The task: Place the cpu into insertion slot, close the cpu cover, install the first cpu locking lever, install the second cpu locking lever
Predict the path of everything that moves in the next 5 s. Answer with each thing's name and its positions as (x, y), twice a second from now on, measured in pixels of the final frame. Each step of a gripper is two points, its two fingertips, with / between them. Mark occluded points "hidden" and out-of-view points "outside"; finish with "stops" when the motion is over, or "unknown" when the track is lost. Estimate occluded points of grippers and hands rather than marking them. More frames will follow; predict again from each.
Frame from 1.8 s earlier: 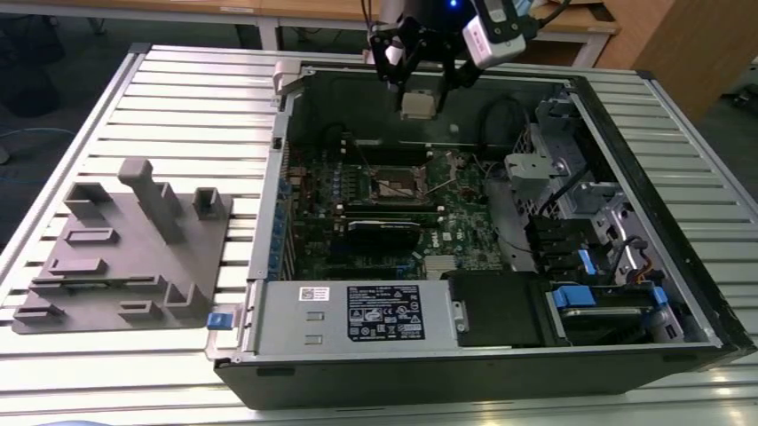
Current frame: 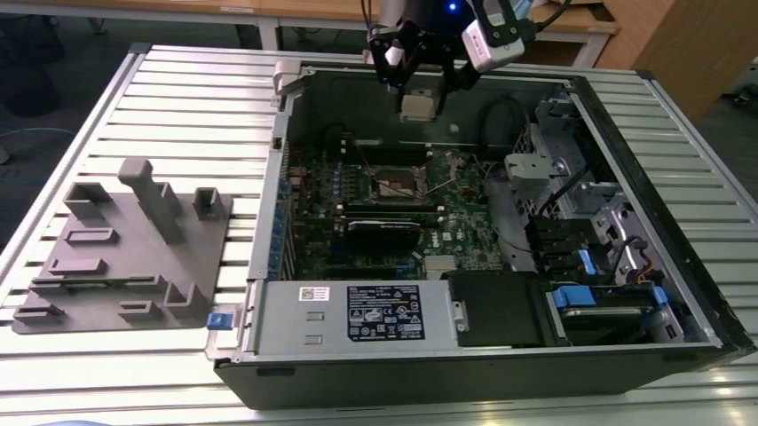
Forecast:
silver square CPU: (417, 108) (417, 108) (417, 108) (417, 109) (417, 109) (416, 111) (416, 115) (415, 118) (414, 122) stops
gripper: (433, 122)/(400, 122) (433, 123)/(400, 122) (433, 123)/(400, 122) (433, 123)/(400, 122) (433, 124)/(400, 122) (433, 125)/(400, 124) (432, 129)/(400, 128) (430, 132)/(399, 131) stops

